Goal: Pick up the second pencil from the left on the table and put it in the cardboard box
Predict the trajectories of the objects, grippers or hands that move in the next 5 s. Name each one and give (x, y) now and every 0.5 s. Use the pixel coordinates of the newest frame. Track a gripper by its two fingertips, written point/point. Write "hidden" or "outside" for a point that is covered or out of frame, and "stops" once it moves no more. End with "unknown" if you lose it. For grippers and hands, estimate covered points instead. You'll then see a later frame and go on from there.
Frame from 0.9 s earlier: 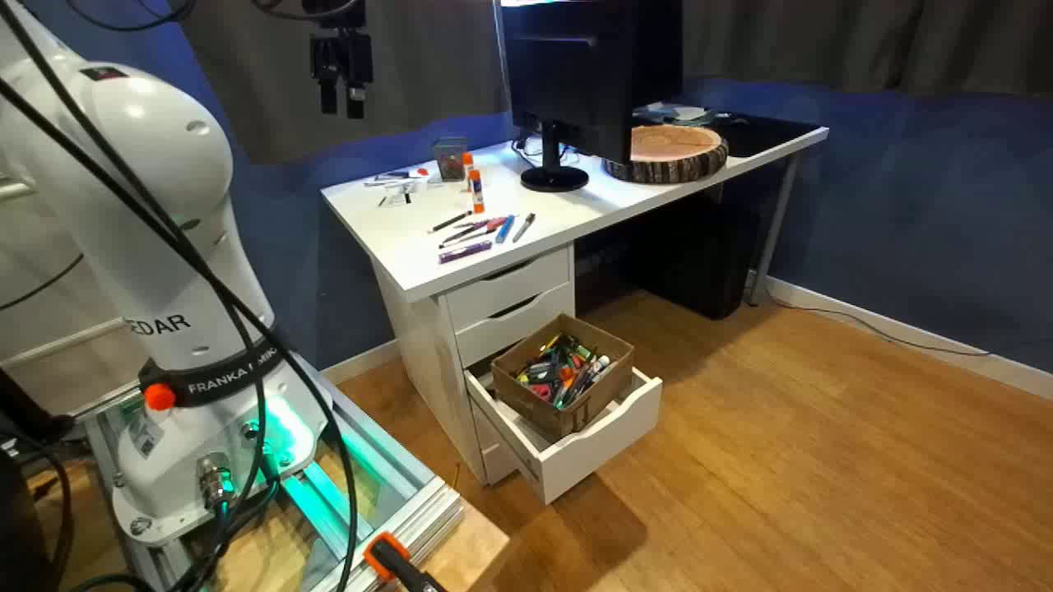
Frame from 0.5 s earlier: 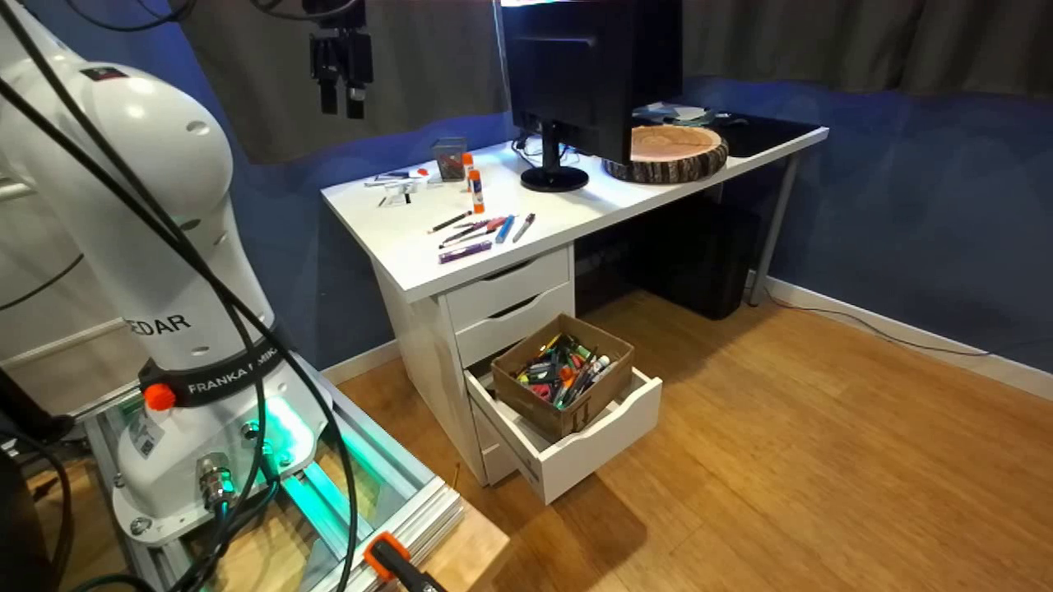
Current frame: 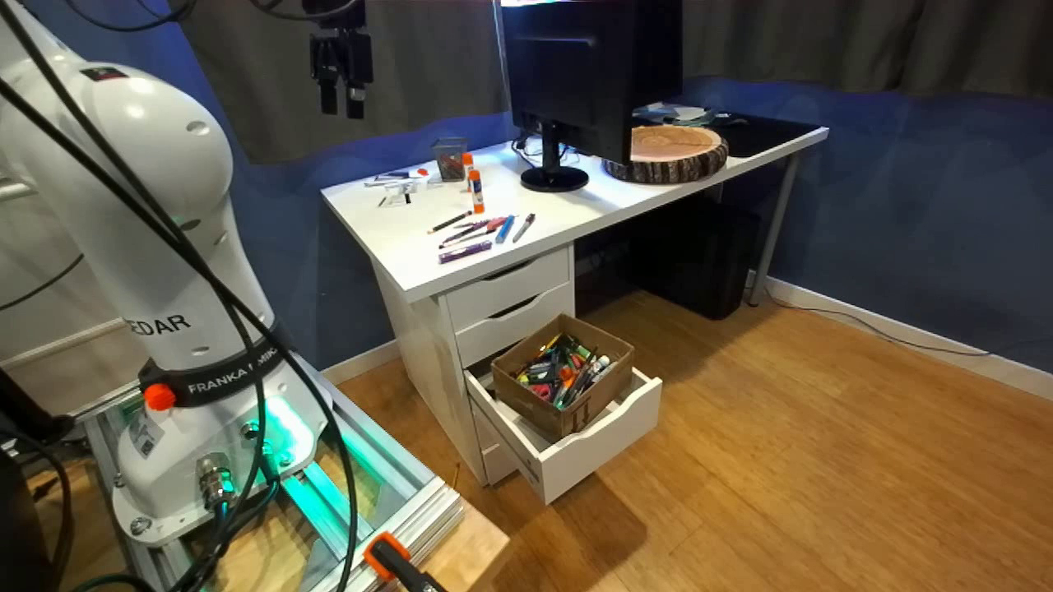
gripper: (358, 117)/(335, 113) (362, 118)/(340, 114) (397, 135)/(386, 127) (416, 160)/(409, 149) (427, 189)/(425, 177) (431, 200)/(429, 188) (445, 208)/(443, 196) (456, 219)/(455, 210) (457, 218)/(457, 211) (464, 222)/(464, 216) (466, 225)/(466, 219)

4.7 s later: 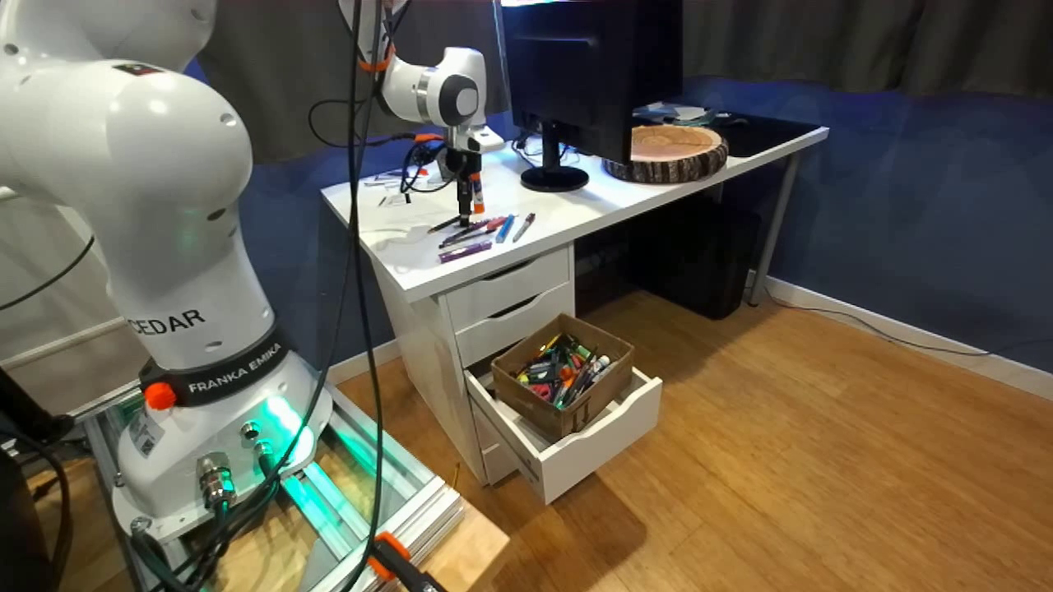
purple patterned pencil: (469, 230) (469, 230) (471, 229) (478, 219) (476, 202) (481, 205) (506, 238) (533, 286) (546, 310) (554, 323) (554, 335)
gripper: (466, 226)/(465, 220) (467, 226)/(467, 220) (466, 225)/(466, 222) (462, 222)/(462, 221) (454, 203)/(453, 202) (459, 206)/(458, 205) (477, 235)/(477, 235) (511, 302)/(511, 301) (516, 312)/(516, 311) (530, 333)/(529, 332) (533, 347)/(531, 346)

